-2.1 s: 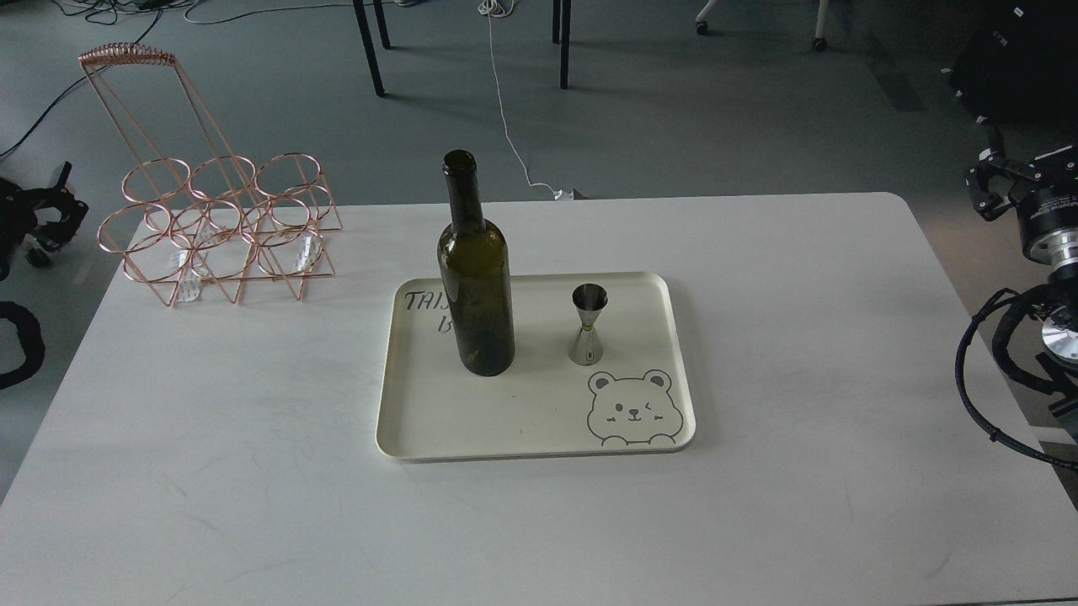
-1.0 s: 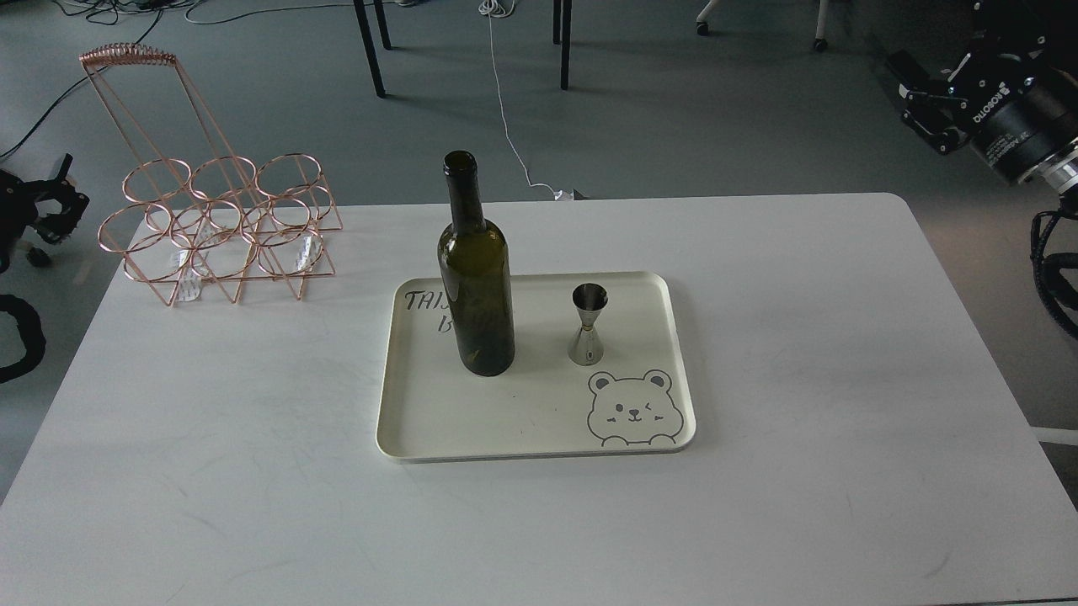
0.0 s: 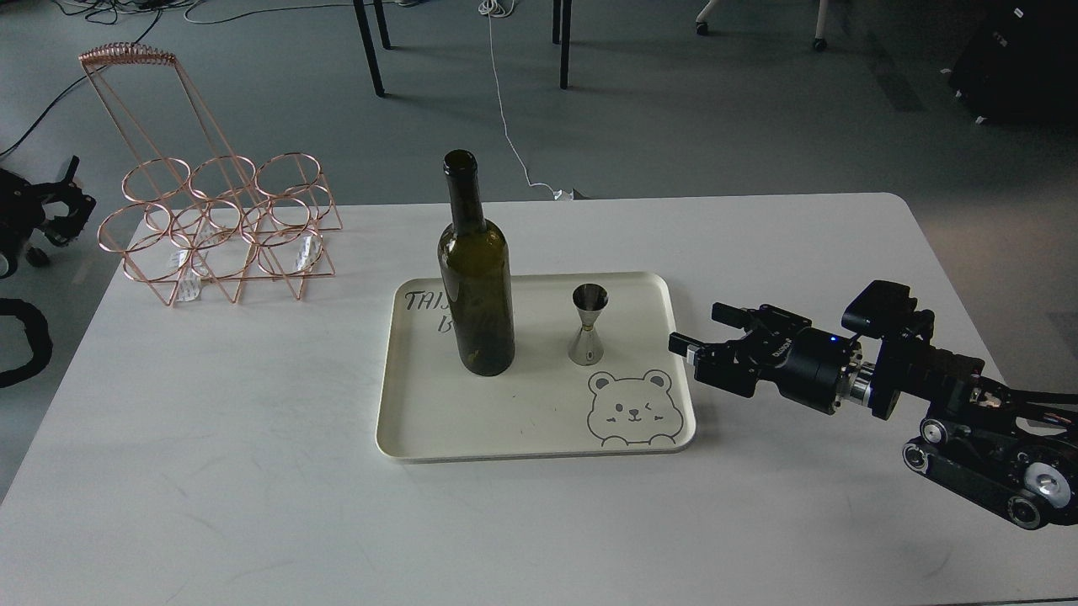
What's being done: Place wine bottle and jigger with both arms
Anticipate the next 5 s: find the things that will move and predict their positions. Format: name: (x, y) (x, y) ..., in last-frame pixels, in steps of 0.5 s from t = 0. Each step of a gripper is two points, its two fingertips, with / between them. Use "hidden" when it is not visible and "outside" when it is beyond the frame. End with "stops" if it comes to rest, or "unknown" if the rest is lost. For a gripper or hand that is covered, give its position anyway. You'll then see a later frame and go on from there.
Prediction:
steel jigger: (588, 325) (588, 325) (588, 325) (588, 325) (601, 314) (619, 299) (651, 274) (738, 265) (827, 292) (822, 309) (824, 321)
robot's left gripper: outside/(63, 156) outside/(64, 157) outside/(56, 154) outside/(55, 153) outside/(54, 155) outside/(50, 154) outside/(41, 150) stops
robot's right gripper: (675, 344)/(714, 316) (600, 342)/(637, 311) (579, 329)/(614, 299) (565, 322)/(589, 302) (571, 324)/(575, 320) (569, 293)/(574, 289) (615, 242)/(619, 238) (746, 204)/(751, 200) (807, 247)/(812, 246) (800, 269)/(806, 267) (799, 279)/(809, 276)

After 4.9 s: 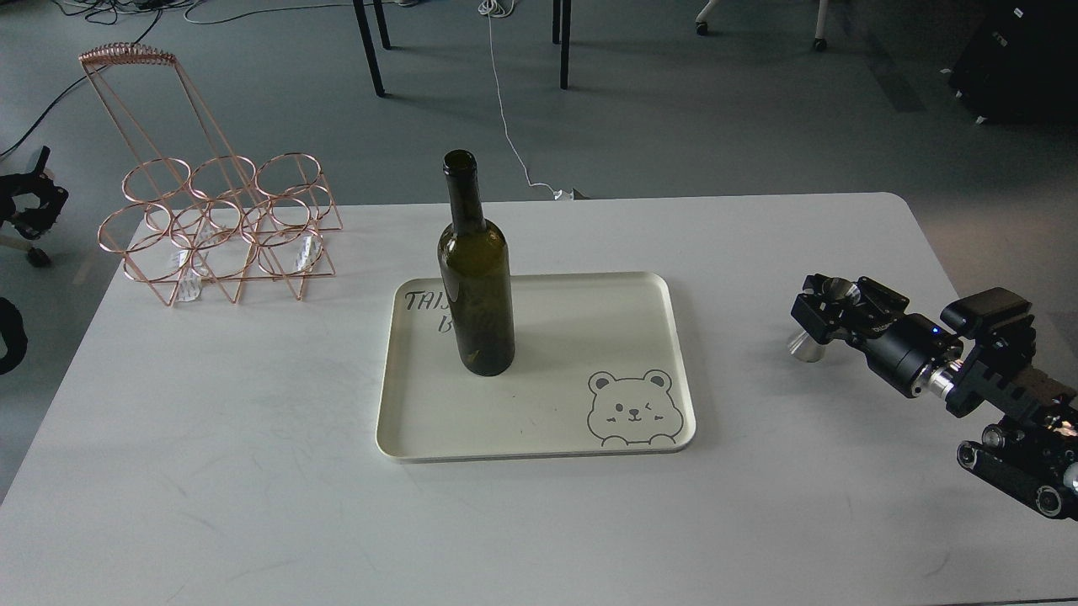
dark green wine bottle: (477, 274) (477, 274) (477, 274) (477, 274) (477, 274) (477, 274) (477, 274) (477, 274) (477, 274) (462, 265) (373, 204)
robot's left gripper: outside/(33, 147) outside/(31, 147) outside/(32, 147) outside/(25, 145) outside/(16, 111) outside/(70, 18) (351, 152)/(299, 122) (460, 203)/(413, 156) (488, 216)/(443, 175) (487, 197)/(468, 181) (467, 178)/(458, 170)
robot's right gripper: (799, 278)/(808, 276) (798, 286)/(811, 283) (780, 304)/(817, 295) (786, 295)/(833, 282) (897, 108)/(947, 109) outside/(911, 58) outside/(944, 64) (1023, 6)/(948, 70) outside/(949, 62) stops

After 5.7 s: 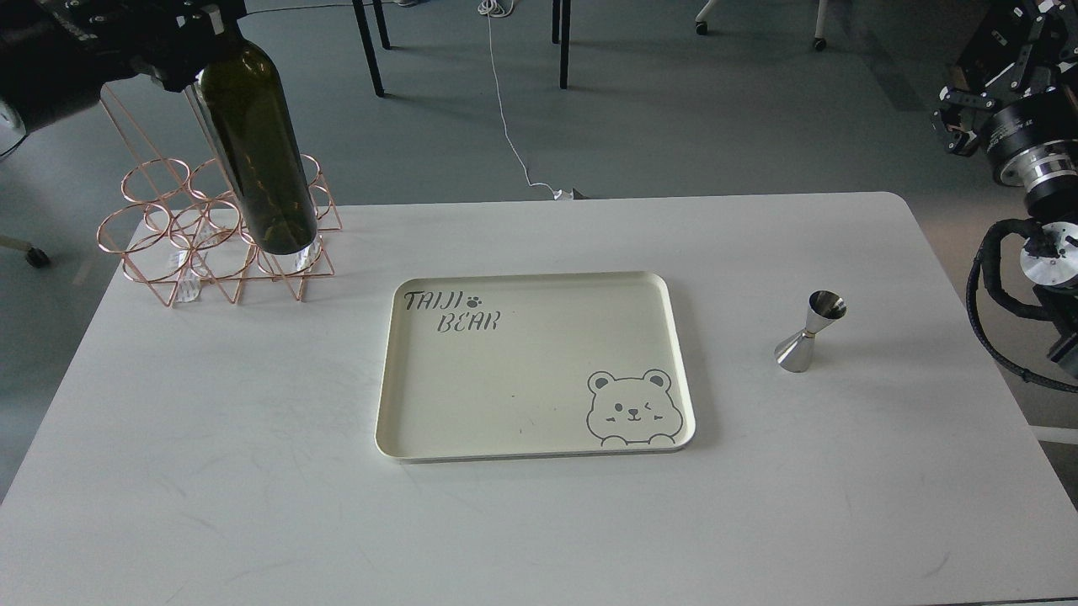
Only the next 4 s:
dark green wine bottle: (251, 121) (213, 110) (234, 115) (230, 123) (249, 150) (260, 178) (258, 194) stops
robot's left gripper: outside outside outside outside (230, 47)/(215, 42) (252, 84)/(214, 71) (224, 26)/(159, 18) outside outside
robot's right gripper: outside/(953, 60) outside/(954, 56) outside/(957, 55) outside/(956, 55) outside/(956, 58) outside/(956, 58) outside/(956, 57) outside/(963, 54) outside/(995, 73)

